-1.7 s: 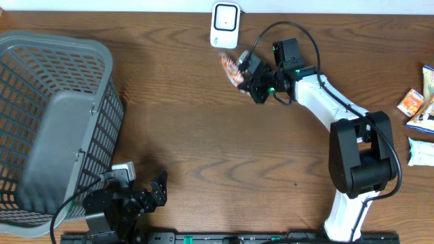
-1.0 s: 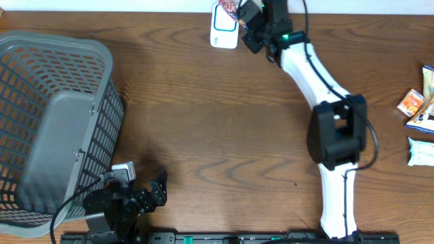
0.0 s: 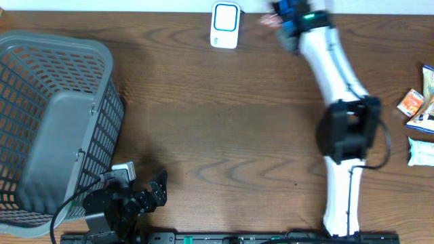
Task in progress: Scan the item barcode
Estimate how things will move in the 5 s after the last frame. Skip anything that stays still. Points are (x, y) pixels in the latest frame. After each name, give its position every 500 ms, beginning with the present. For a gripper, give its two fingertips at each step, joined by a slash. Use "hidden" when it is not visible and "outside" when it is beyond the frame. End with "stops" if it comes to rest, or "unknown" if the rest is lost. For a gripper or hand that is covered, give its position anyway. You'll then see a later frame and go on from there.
red candy bar: (274, 22) (333, 56) (380, 83) stops
robot's right gripper: (300, 32)/(300, 32) (391, 69)/(394, 70) (385, 52)/(412, 63) (368, 18)/(417, 31) (383, 91)/outside (370, 129)/(422, 142) (364, 139)/(410, 150) (351, 125)/(389, 136) (335, 133)/(369, 143) stops

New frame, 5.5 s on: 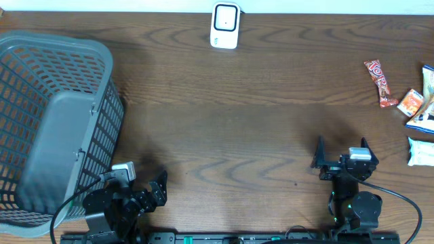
robot's left gripper: (134, 175)/(164, 174) (134, 175)/(164, 174) (132, 169)/(163, 168) (131, 139)/(165, 148) (126, 138)/(162, 146) (116, 137)/(153, 140) (113, 138)/(150, 139) stops

